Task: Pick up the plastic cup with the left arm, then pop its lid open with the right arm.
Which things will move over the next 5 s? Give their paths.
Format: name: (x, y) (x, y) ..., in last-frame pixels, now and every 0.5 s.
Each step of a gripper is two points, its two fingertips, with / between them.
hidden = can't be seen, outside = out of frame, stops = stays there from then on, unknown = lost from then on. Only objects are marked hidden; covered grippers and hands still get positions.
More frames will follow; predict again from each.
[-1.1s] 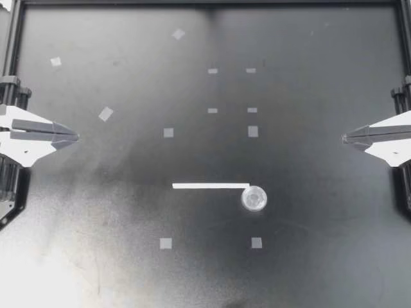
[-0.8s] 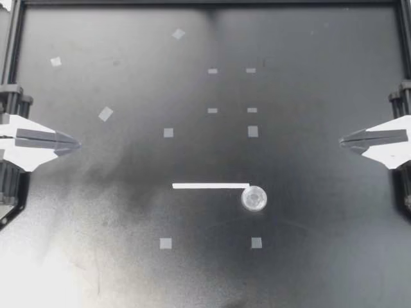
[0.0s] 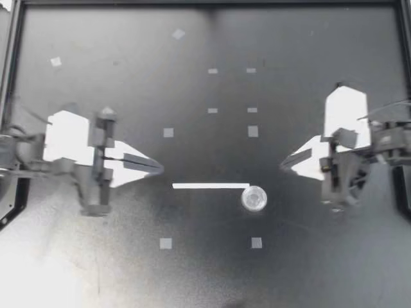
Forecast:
clear plastic cup: (254, 198) (254, 198) (254, 198) (254, 198) (254, 198) (254, 200) (254, 201) (255, 201) (256, 200) (252, 199) (211, 163)
clear round plastic lid: (254, 198) (254, 198) (254, 198) (254, 198) (254, 198) (258, 200) (261, 201) (263, 201) (264, 200) (259, 200) (215, 163)
robot's left gripper: (154, 167)/(154, 167) (187, 174)/(187, 181) (211, 166)/(211, 200) (225, 172)/(226, 205) (235, 178)/(235, 211) (243, 178)/(243, 211) (246, 178)/(246, 212) (246, 180)/(246, 212) (249, 186)/(249, 206) (244, 188)/(244, 202) (201, 156)/(201, 174)
robot's right gripper: (288, 162)/(288, 162) (270, 184)/(270, 184) (268, 189)/(268, 189) (269, 192)/(269, 192) (270, 192)/(270, 192) (268, 193)/(268, 193) (270, 196)/(270, 196) (270, 198)/(270, 198) (270, 198)/(270, 198) (278, 193)/(278, 193) (292, 171)/(289, 161)

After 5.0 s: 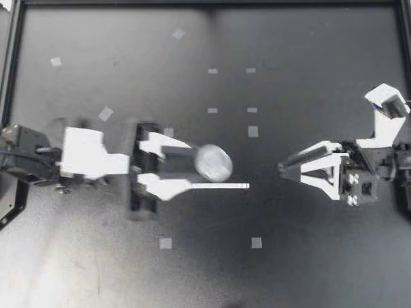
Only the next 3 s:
clear plastic cup: (211, 163) (213, 154) (213, 155) (214, 155) stops
clear round plastic lid: (215, 163) (213, 153) (213, 153) (217, 164) (221, 174) (227, 180) (227, 180)
robot's left gripper: (201, 156)/(201, 174) (198, 146)/(200, 163) (199, 147)/(200, 164) (202, 147)/(203, 164) stops
robot's right gripper: (292, 171)/(289, 161) (249, 167)/(235, 160) (253, 166)/(237, 158) (268, 149)/(242, 135) (268, 164)/(259, 120) (275, 171)/(266, 124) (273, 173)/(265, 127)

